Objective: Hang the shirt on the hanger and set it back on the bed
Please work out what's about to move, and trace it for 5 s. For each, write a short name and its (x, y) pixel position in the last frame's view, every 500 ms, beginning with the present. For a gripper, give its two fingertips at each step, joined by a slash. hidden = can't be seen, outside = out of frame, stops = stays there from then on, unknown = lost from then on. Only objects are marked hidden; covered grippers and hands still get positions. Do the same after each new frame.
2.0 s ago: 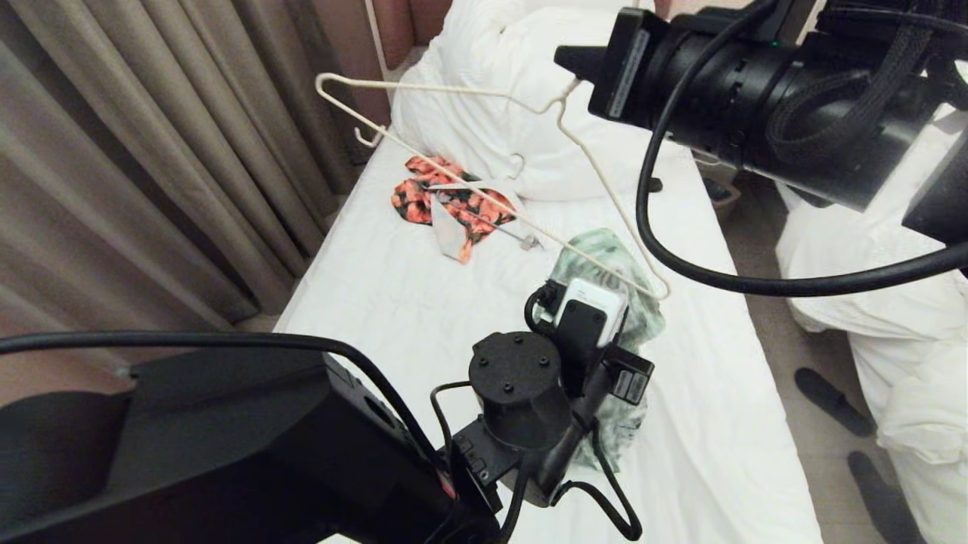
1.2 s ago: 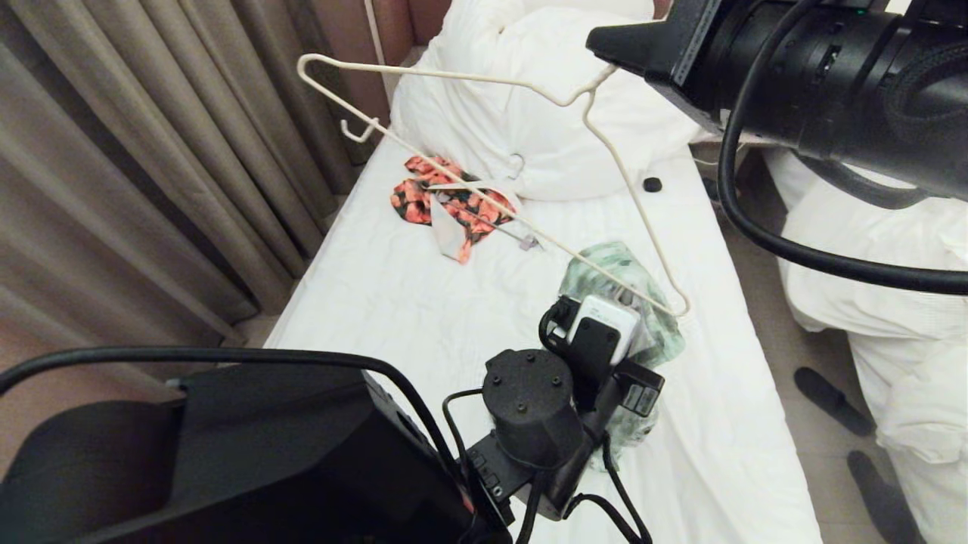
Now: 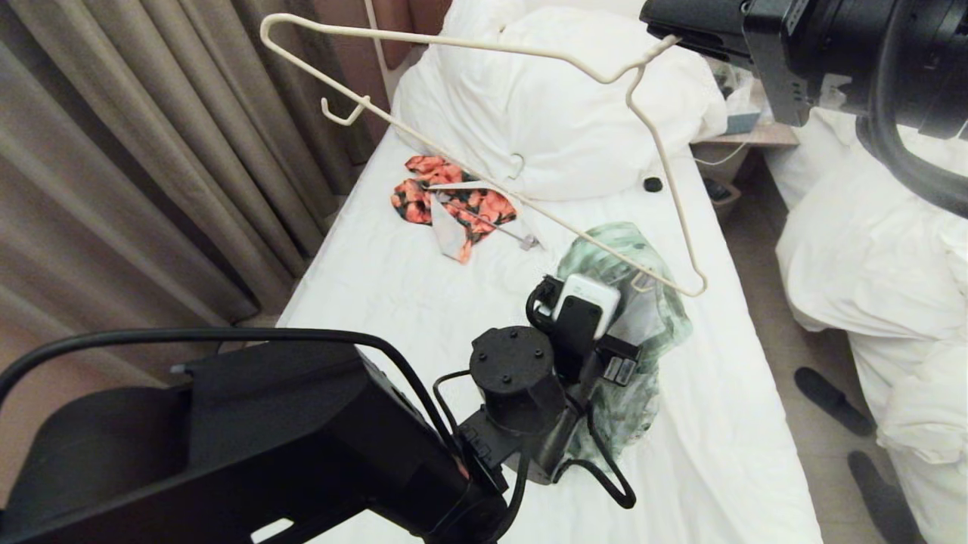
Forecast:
cream wire hanger: (522, 124) (534, 122) (546, 121) (532, 124) (514, 127) (499, 131) (500, 133) (529, 123) (559, 114) (588, 112) (616, 145)
green patterned shirt: (614, 345) (619, 346) (624, 347) (615, 347) (604, 345) (592, 345) (580, 346) (576, 353) (571, 361) (567, 370) (566, 382)
robot's left gripper: (610, 294)/(612, 295) (604, 302)/(614, 306) (585, 285)/(644, 310) (598, 301)/(674, 335) (599, 305)/(680, 341) (617, 314)/(659, 332) (626, 306)/(628, 307) (603, 262)/(604, 262) (593, 289)/(595, 289) (574, 311)/(601, 325) (555, 301)/(588, 317)
robot's right gripper: (644, 19)/(647, 23) (669, 1)/(672, 4) (657, 13)/(660, 16) (639, 17)/(641, 21) (621, 10)/(624, 14) (616, 11)/(619, 15) (613, 19)/(616, 23) (622, 25)/(625, 28) outside outside (674, 44)/(676, 46)

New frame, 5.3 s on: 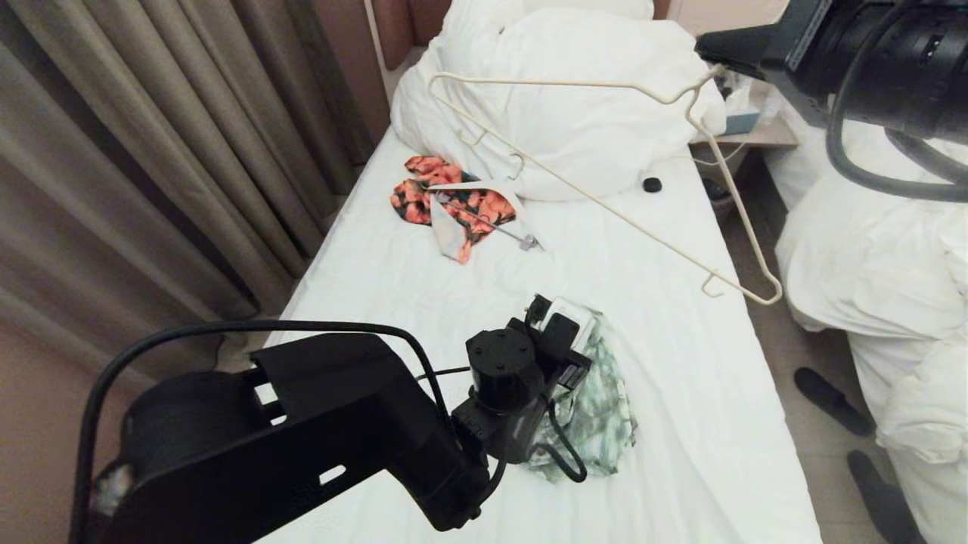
cream wire hanger: (635, 166) (645, 265) (649, 337) (633, 390) (624, 411) (626, 417) (602, 414) stops
robot's left gripper: (565, 315)/(566, 315) (533, 284)/(534, 285) (488, 240)/(489, 241) (454, 213)/(455, 213) (450, 205)/(451, 206) (447, 197)/(449, 197) (447, 194)/(448, 194) (432, 194)/(433, 194) (315, 213)/(317, 213) (215, 231)/(216, 231) (95, 261)/(98, 261)
robot's right gripper: (696, 55)/(698, 57) (667, 187)/(669, 188) (650, 270)/(653, 271) (626, 329)/(629, 330) (621, 356)/(623, 356) (625, 369)/(626, 369) (614, 368)/(639, 368) (642, 353)/(643, 353) (699, 336)/(700, 336) (799, 333)/(800, 333) outside

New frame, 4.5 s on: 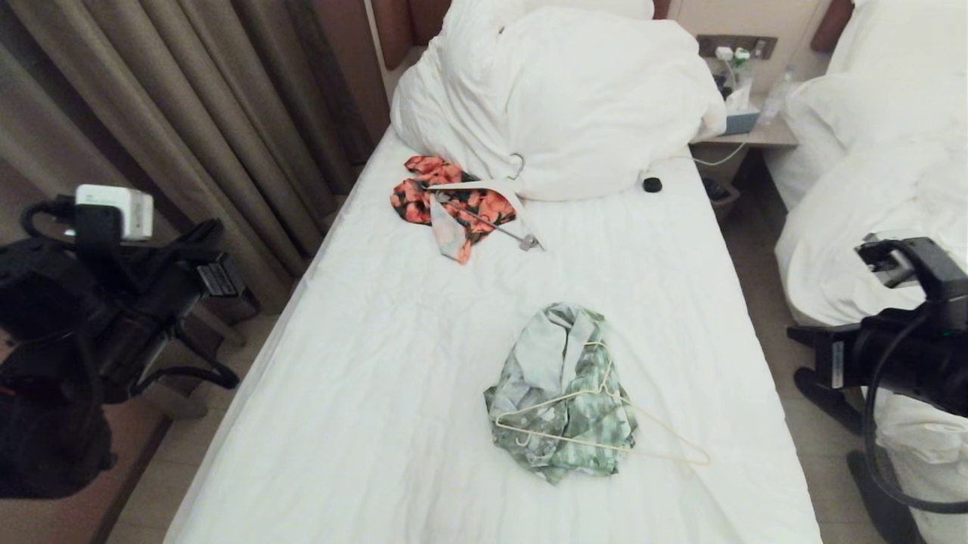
robot's left gripper: (220, 229)/(222, 229) (111, 258)/(113, 259) outside outside outside outside outside stops
robot's right gripper: (791, 334)/(792, 333) (955, 381)/(957, 381) outside outside outside outside outside outside stops

